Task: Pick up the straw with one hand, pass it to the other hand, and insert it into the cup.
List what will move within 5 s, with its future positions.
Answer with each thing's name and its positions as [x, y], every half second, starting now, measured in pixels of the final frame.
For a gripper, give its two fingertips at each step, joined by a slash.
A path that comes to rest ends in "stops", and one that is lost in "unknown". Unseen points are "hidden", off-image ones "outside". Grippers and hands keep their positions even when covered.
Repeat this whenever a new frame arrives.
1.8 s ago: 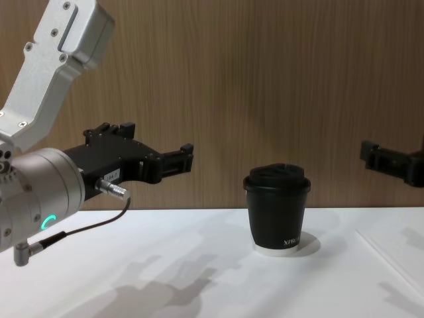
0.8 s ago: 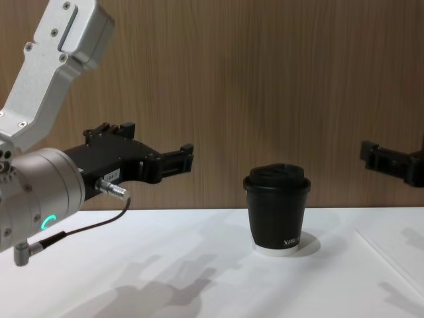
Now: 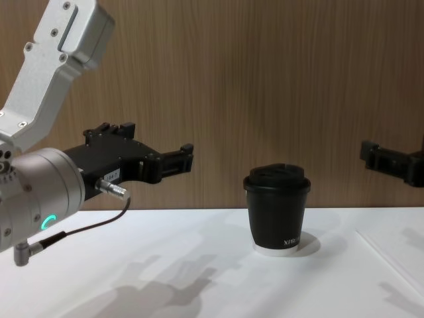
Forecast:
right gripper: [367, 151]/[423, 128] [367, 151]/[423, 128] [368, 168]/[423, 144] [374, 194]/[423, 169] [380, 220]/[423, 195] [385, 239]/[423, 214] [389, 253]/[423, 227] [394, 267]/[423, 240] [396, 275]/[423, 247] [398, 281]/[423, 253] [397, 286]/[423, 258]

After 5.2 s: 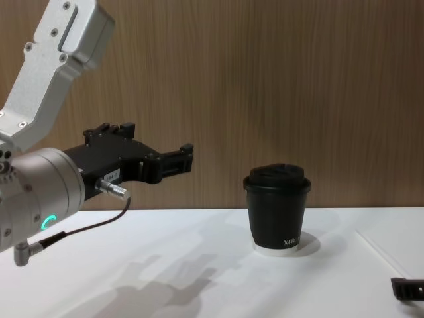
right gripper: [397, 288]/[423, 260] [399, 287]/[423, 262] [402, 287]/[423, 264] [413, 286]/[423, 272] [423, 285]/[423, 282] stops

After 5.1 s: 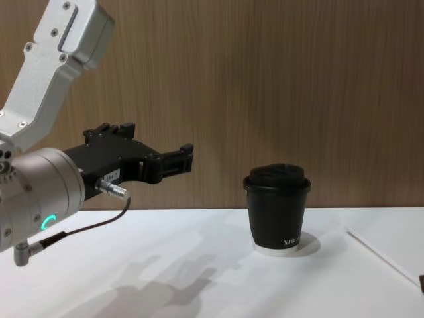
white straw: [394, 264] [397, 244] [403, 210] [398, 171] [385, 131] [372, 107] [361, 96] [351, 88] [341, 79] stops
right gripper: [423, 284]/[423, 281] [423, 277]/[423, 274] outside outside outside outside outside outside [420, 119]/[423, 113] stops

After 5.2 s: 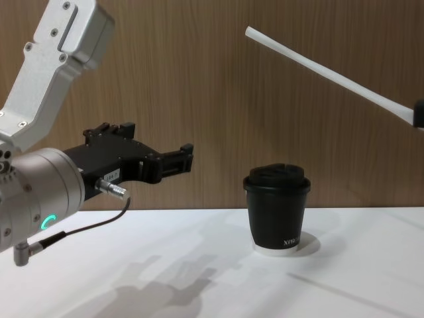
left gripper: [188, 158]/[129, 131] [188, 158]/[129, 131] [188, 158]/[129, 131] [188, 158]/[129, 131] [188, 158]/[129, 131] [195, 153]/[138, 128] [207, 146]/[151, 124] [225, 133]/[172, 117] [248, 108]/[200, 100] [271, 78]/[230, 80] [284, 56]/[248, 65]

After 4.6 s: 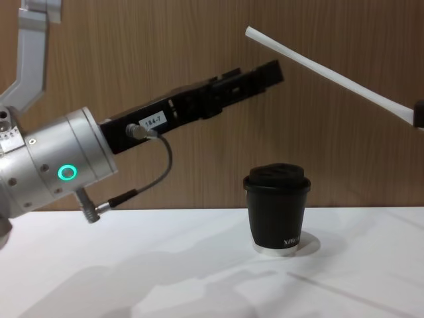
white straw: [338, 79] [338, 79] [338, 79] [338, 79] [338, 79] [337, 78] [336, 79] [335, 80] [329, 90] [327, 94] [326, 91]
left gripper: [276, 72]/[237, 76] [286, 52]/[251, 63] [294, 38]/[264, 53] [299, 34]/[270, 50] [298, 35]/[274, 49] [291, 40]/[277, 48] [286, 42]/[279, 47] [282, 44]/[279, 47] [281, 45]/[278, 47] [282, 44]/[279, 46] [290, 37]/[286, 39]
right gripper: [418, 118]/[421, 112] [418, 118]/[421, 112] [418, 118]/[421, 112] [418, 118]/[421, 112] [418, 118]/[421, 112] [418, 118]/[421, 112] [418, 117]/[421, 111] [417, 118]/[421, 112] [411, 120]/[419, 109] [402, 127]/[421, 104] [400, 131]/[423, 101]

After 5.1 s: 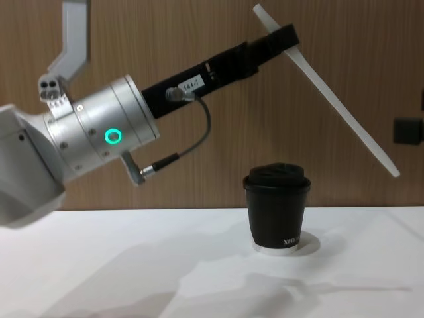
white straw: [325, 91] [308, 88] [291, 85] [276, 83] [269, 85] [262, 87] [255, 92] [255, 112] [260, 166] [261, 176] [261, 176]
left gripper: [291, 36]/[288, 38] [285, 29]/[282, 30] [279, 22]/[276, 22] [273, 17]/[270, 17] [269, 24]/[266, 24] [264, 31]/[261, 30] [260, 39]/[257, 38] [259, 50]/[255, 47] [268, 54]/[251, 48] [272, 59]/[244, 50] [273, 64]/[235, 51]
right gripper: [399, 131]/[423, 101] [399, 131]/[423, 101] [399, 131]/[423, 101] [399, 131]/[423, 101] [399, 131]/[423, 101] [399, 131]/[423, 101] [399, 131]/[423, 101] [399, 131]/[423, 101] [399, 131]/[423, 101] [397, 94]/[423, 70] [393, 48]/[423, 32]

